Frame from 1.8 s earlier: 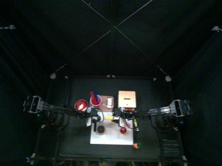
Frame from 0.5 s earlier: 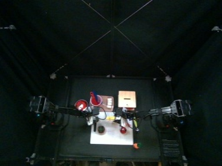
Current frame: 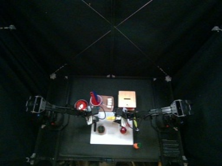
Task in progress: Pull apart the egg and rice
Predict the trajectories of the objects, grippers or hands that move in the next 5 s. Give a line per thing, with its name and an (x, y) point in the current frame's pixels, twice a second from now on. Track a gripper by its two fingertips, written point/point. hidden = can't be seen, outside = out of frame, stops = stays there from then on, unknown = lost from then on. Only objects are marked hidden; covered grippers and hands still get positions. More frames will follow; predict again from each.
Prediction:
left gripper: (97, 121)/(97, 117) (102, 121)/(102, 112) (107, 121)/(107, 113) (110, 121)/(110, 113) (111, 120)/(110, 115) (110, 120)/(110, 115) (110, 119)/(110, 116) (109, 119)/(109, 115) stops

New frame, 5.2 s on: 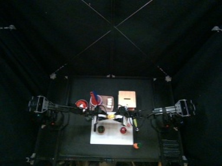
left gripper: (108, 119)/(108, 115) (105, 118)/(105, 116) (108, 120)/(108, 113) (113, 120)/(112, 113) (114, 121)/(114, 114) (114, 121)/(114, 115) (114, 120)/(113, 115) stops

